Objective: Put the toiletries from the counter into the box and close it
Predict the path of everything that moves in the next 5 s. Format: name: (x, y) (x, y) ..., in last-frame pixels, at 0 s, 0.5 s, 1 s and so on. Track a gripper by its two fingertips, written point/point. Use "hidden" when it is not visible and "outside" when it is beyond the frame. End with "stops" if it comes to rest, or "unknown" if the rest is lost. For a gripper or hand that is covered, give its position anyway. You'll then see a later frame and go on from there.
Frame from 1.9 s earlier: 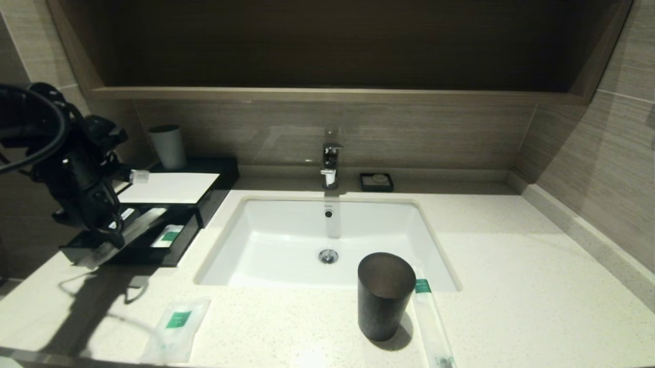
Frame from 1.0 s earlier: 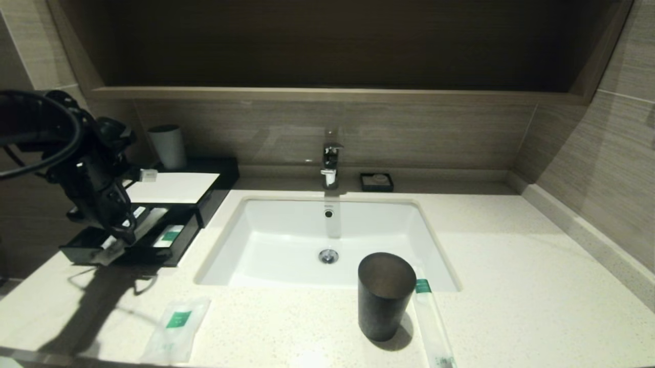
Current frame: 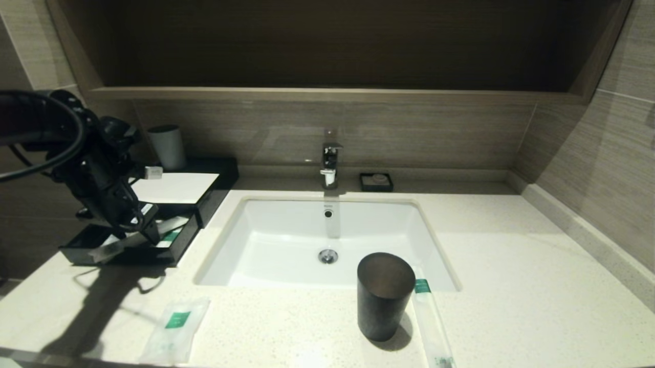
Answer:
robot's left gripper: (144, 220)/(174, 225) (126, 209)/(169, 214) (106, 181)/(160, 181) (105, 200)/(138, 196) (116, 208)/(118, 207) (107, 215)/(109, 215) (106, 227)/(108, 227) (109, 235)/(110, 235) (111, 238)/(113, 238) (118, 236)/(119, 236) (107, 234)/(109, 234)

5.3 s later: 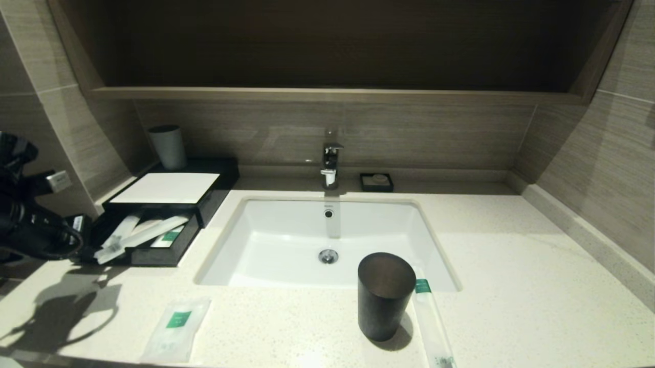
robot's left gripper: (108, 237)/(109, 236) (109, 241)/(111, 241) (109, 243)/(110, 243) (114, 241)/(115, 241) (127, 239)/(129, 239) (135, 231)/(136, 231) (143, 224)/(145, 223) (131, 210)/(133, 209) (152, 202)/(153, 202) (171, 211)/(172, 211) (158, 258)/(159, 258)

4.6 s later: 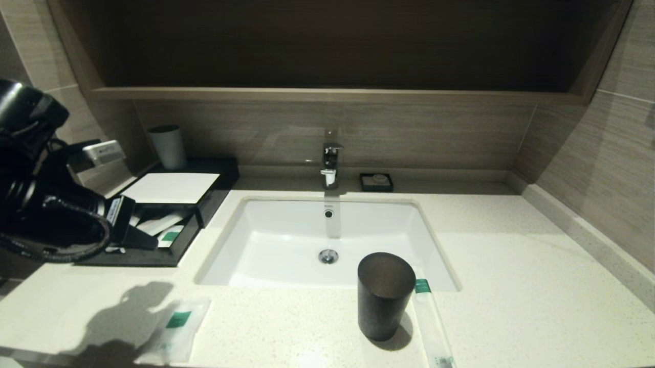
robot's left gripper: (171, 220)/(172, 220) (158, 265)/(159, 265) (170, 293)/(172, 293) (160, 292)/(200, 292) (159, 299)/(214, 300) (159, 305)/(219, 309) (165, 304)/(225, 307) (167, 304)/(228, 305) stops

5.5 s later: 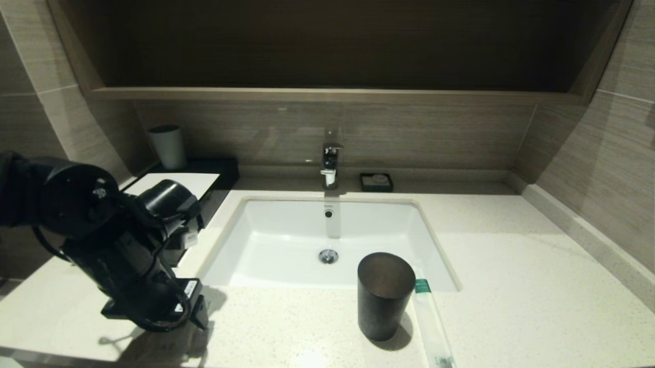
wide white sachet with green label: (176, 331) (177, 328) (176, 297) (174, 260) (172, 228) (170, 228) (166, 226) (159, 225) stops
robot's left gripper: (176, 304)/(227, 304) (201, 302)/(204, 302) (198, 291)/(200, 291) (192, 239)/(194, 239) (192, 204)/(194, 204) (191, 205)/(193, 204) (188, 194)/(190, 193) (179, 199)/(180, 198) (177, 202)/(178, 201) (179, 206)/(180, 205) (173, 211)/(187, 202)

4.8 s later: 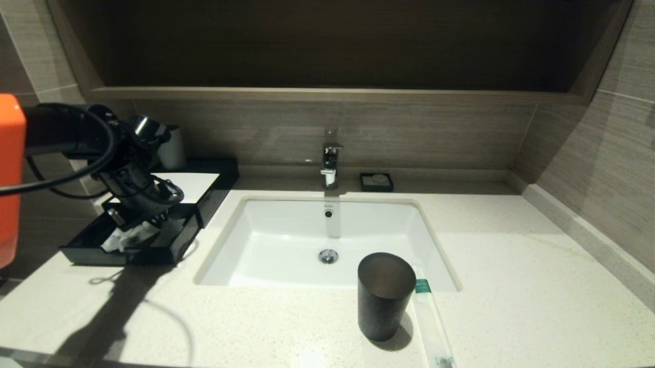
robot's left gripper: (180, 208)/(181, 207) (163, 212)/(191, 194) (144, 208)/(186, 181) (132, 175)/(165, 159) (143, 208)/(145, 207) (136, 220)/(137, 220) (107, 239)/(109, 239) (26, 258)/(28, 258) (32, 254)/(34, 254) (161, 189)/(162, 189) (228, 190)/(229, 191)

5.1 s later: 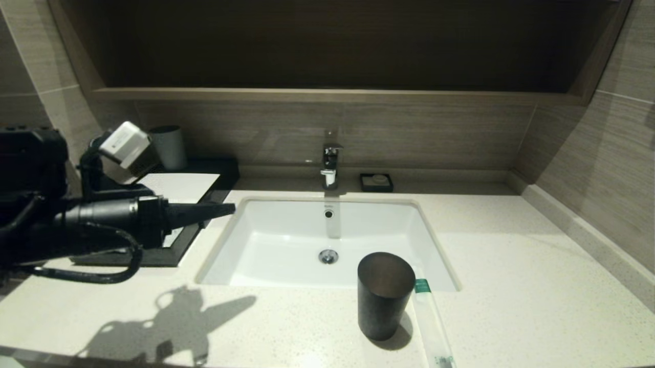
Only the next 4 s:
robot's left gripper: (238, 190)/(239, 190) (273, 180)/(274, 180) (305, 182)/(306, 182) (322, 203)/(323, 202) (337, 215)/(339, 214) (352, 222)/(353, 222) (342, 231)/(374, 228) (338, 241)/(386, 241) (333, 245)/(387, 251)

